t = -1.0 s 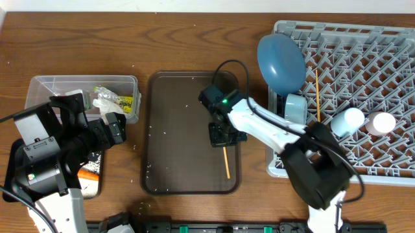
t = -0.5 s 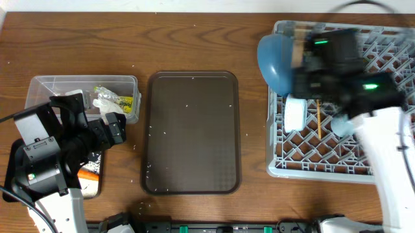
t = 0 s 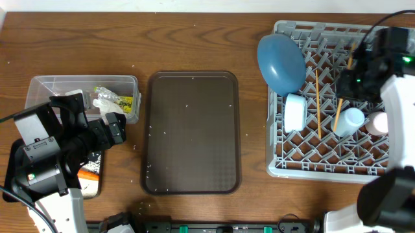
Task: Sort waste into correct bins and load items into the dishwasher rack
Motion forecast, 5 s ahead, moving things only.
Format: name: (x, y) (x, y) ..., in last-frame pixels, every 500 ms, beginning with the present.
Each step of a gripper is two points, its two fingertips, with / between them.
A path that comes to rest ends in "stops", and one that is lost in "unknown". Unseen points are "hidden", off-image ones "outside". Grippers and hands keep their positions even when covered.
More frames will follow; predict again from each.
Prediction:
wooden chopstick: (344, 87) (316, 101) stops
robot's left gripper: (92, 124)/(125, 117) (92, 124)/(125, 117) (92, 124)/(125, 117) (92, 124)/(125, 117) (92, 124)/(125, 117) (92, 124)/(125, 117) (92, 124)/(125, 117) (92, 124)/(125, 117) (92, 124)/(125, 117) (114, 95)/(150, 104) (119, 116)/(157, 129)
robot's right gripper: (341, 93)/(341, 93) (320, 94)/(334, 96) (287, 85)/(322, 77) (292, 108)/(330, 92) (303, 102)/(349, 83) (289, 136)/(328, 120) (281, 140)/(316, 125) (279, 142)/(313, 128) stops

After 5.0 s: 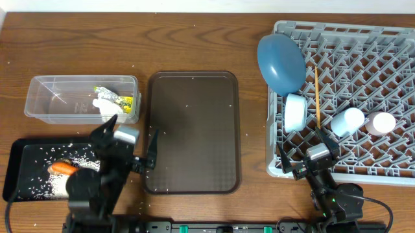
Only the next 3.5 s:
robot's left gripper: (119, 116)/(157, 129) (119, 128)/(155, 135) stops

